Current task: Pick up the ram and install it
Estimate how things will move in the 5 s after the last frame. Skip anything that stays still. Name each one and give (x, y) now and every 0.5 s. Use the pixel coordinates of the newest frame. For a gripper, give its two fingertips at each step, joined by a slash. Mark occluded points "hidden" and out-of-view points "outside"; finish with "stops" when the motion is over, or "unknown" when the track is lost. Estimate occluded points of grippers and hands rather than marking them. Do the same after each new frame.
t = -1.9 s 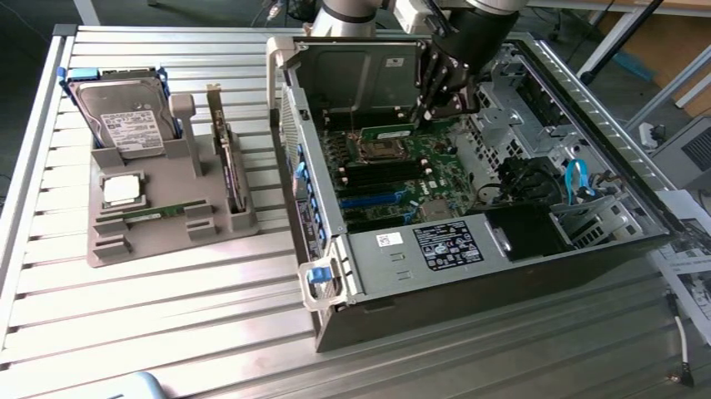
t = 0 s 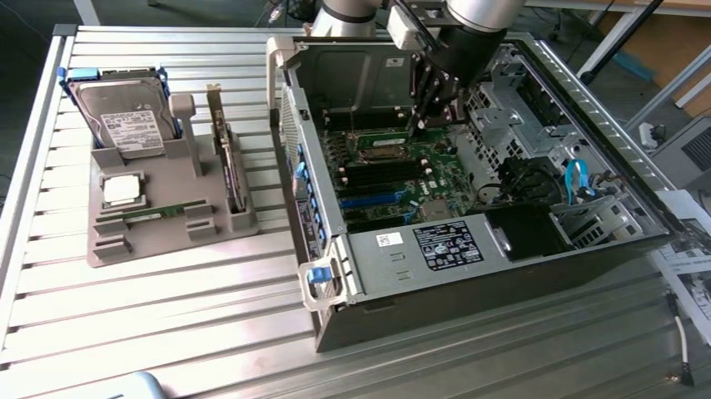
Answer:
black robot gripper: (413, 137)/(410, 132) (414, 137)/(411, 132) (414, 137)/(411, 132) (415, 137)/(412, 132) (416, 137)/(412, 132) (415, 139)/(411, 134) (414, 141)/(410, 136) (413, 143)/(409, 138) (412, 145)/(408, 141) stops

